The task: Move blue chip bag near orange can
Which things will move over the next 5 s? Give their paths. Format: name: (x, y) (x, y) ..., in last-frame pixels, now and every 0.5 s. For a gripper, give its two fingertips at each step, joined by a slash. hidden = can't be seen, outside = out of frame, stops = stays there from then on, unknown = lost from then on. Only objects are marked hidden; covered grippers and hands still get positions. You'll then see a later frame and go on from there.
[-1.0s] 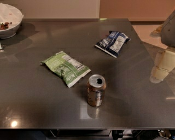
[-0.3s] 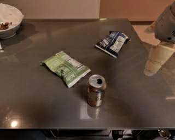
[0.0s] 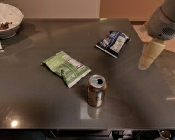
blue chip bag: (113, 44) (113, 44) (113, 44) (113, 44) (113, 44) (113, 44) (113, 44) (113, 43) (111, 42) (111, 41) (110, 40)
robot gripper: (142, 68)/(140, 30) (135, 59)/(137, 27) (130, 52)/(134, 25) (124, 51)/(131, 27) (120, 50)/(128, 29) (118, 51)/(125, 31) (115, 51)/(122, 33) (113, 51)/(119, 36) (113, 50)/(116, 41) (116, 47)/(116, 42) (116, 45)/(116, 41)

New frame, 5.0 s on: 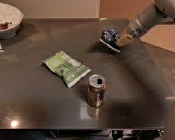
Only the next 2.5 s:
blue chip bag: (110, 40) (113, 46) (115, 57) (117, 62) (117, 66) (117, 69)
robot gripper: (116, 45)/(116, 41) (120, 51)/(119, 46) (124, 60)/(122, 54) (127, 65)/(125, 58) (127, 70)/(125, 62) (128, 73)/(125, 66)

